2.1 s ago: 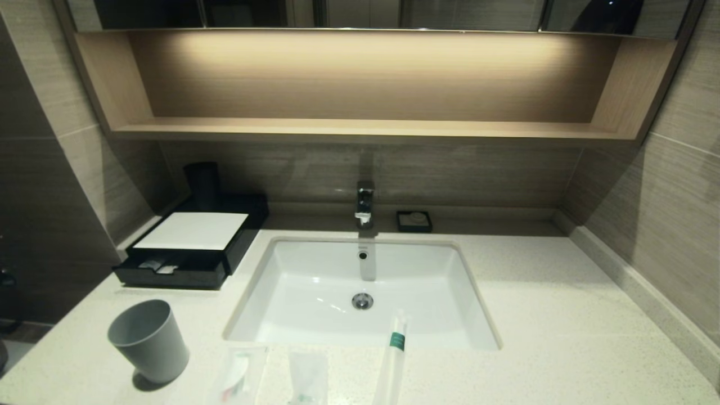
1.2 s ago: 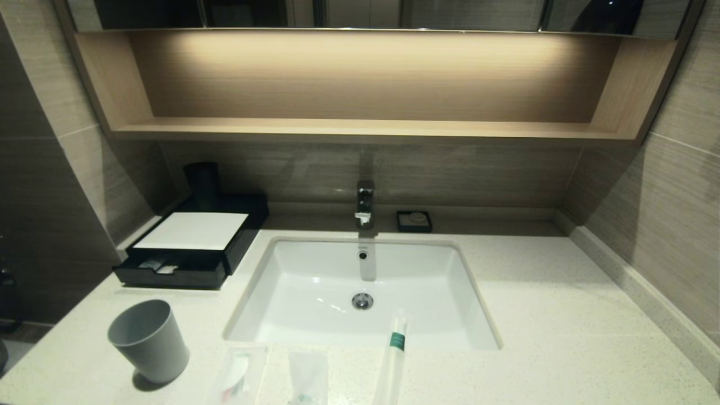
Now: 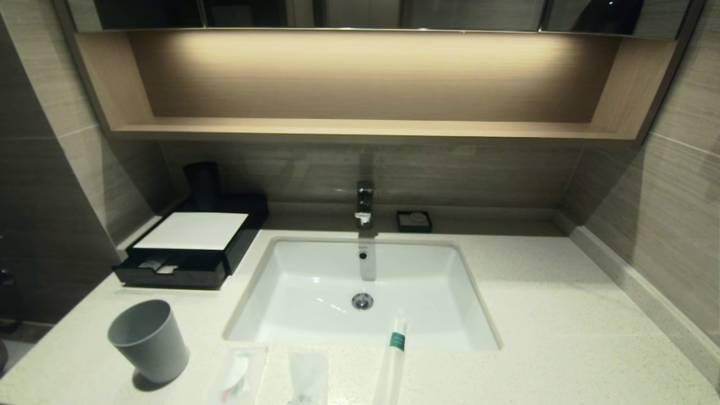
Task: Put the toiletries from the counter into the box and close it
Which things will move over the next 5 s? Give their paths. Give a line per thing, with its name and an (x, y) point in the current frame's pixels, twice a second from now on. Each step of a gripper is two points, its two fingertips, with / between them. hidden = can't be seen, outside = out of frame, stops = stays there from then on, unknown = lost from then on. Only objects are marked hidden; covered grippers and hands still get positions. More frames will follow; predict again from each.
robot's left gripper: outside outside outside outside outside outside (94, 383)/(153, 383) (106, 370)/(170, 369) (116, 363)/(181, 360) (126, 355)/(189, 350) (126, 345)/(189, 339)

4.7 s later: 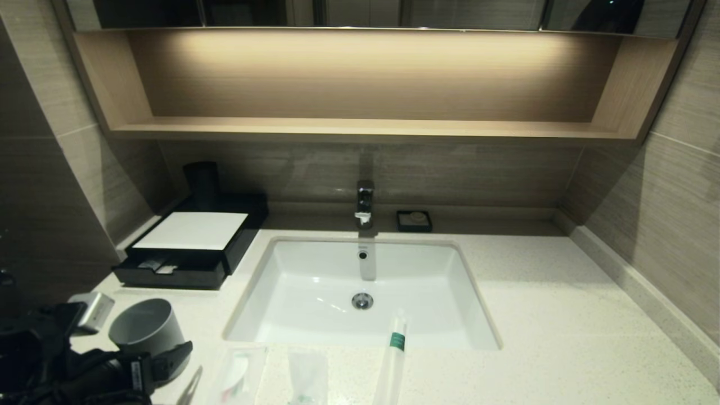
grey cup: (150, 341) (147, 339) (143, 323) (136, 299) (116, 241) (117, 188) (154, 172) (179, 190) (195, 198) (203, 204) (207, 204)
robot's left gripper: (128, 352)/(191, 347) (134, 339)/(180, 334) (136, 328)/(176, 324) (127, 305)/(168, 301) (105, 246)/(150, 239) (102, 190)/(147, 184) (140, 172)/(179, 168) (167, 191)/(201, 188) (180, 198)/(212, 195) (189, 204)/(219, 202) (194, 203)/(223, 201)

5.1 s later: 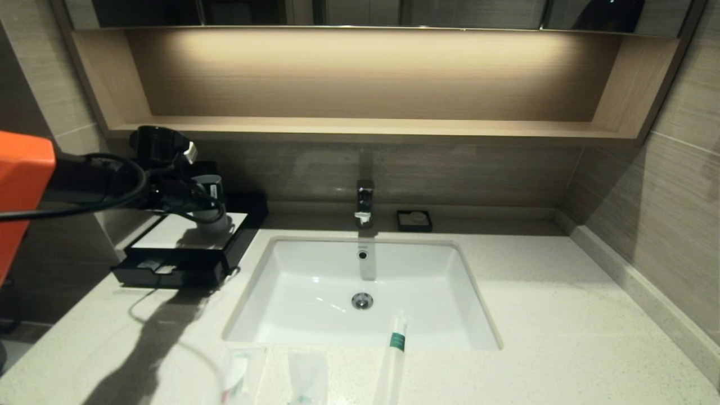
robot's left gripper: (194, 203)/(223, 201) (196, 200)/(224, 197) (197, 197)/(225, 195) (199, 199)/(227, 197) (201, 202)/(228, 199) (201, 201)/(230, 199) (195, 201)/(234, 198) (185, 201)/(230, 196) (176, 208)/(208, 205) (190, 218)/(192, 218) (193, 218)/(194, 218)

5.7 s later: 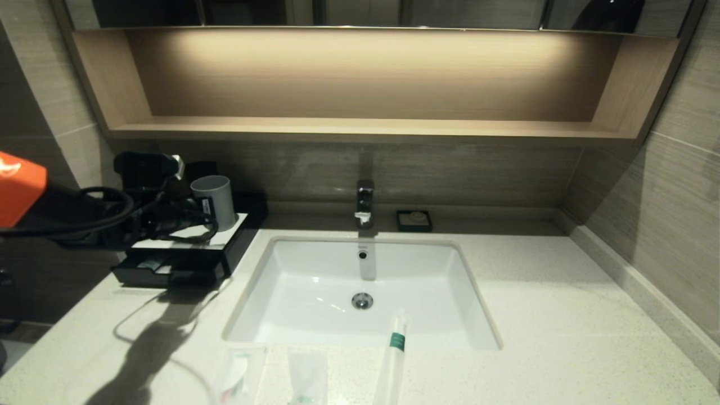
robot's left gripper: (200, 211)/(201, 211) (205, 208)/(206, 208) (208, 205)/(209, 205) (208, 203)/(209, 203) (194, 202)/(195, 202) (213, 214)/(214, 213) (230, 213)/(231, 213) (232, 216)/(233, 216) (231, 214)/(232, 214) (228, 213)/(229, 213) (223, 210)/(224, 210)

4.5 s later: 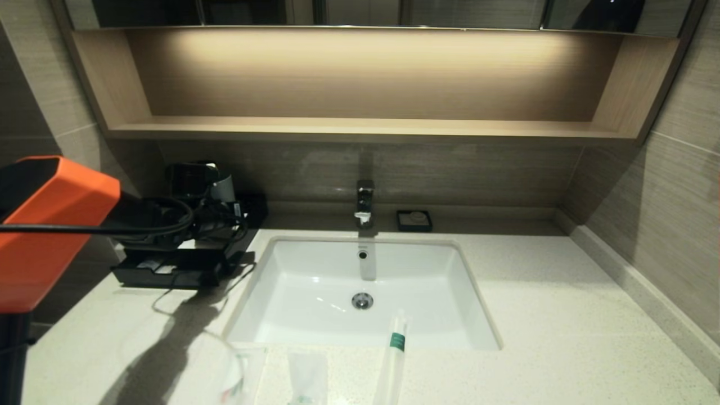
robot's left gripper: (228, 212)/(229, 212) (222, 210)/(223, 210) (196, 218)/(197, 218) (190, 219)/(191, 219) (193, 219)/(194, 218) (197, 212)/(198, 212) (202, 209)/(203, 209) (205, 205)/(206, 205) (211, 202)/(212, 202) stops

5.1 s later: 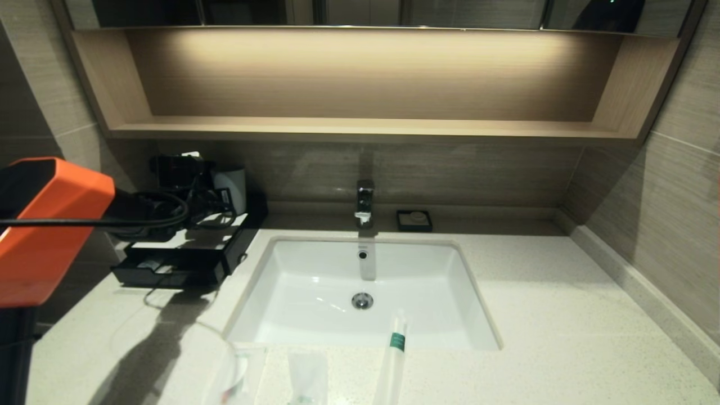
robot's left gripper: (216, 198)/(217, 198) (219, 199)/(220, 199) (221, 203)/(222, 203) (222, 204)/(223, 204) (223, 204)/(224, 203) (220, 210)/(221, 209) (227, 207)/(228, 207) (233, 205)/(234, 205) (235, 205)/(236, 205) (234, 206)/(235, 205) (222, 207)/(223, 207)

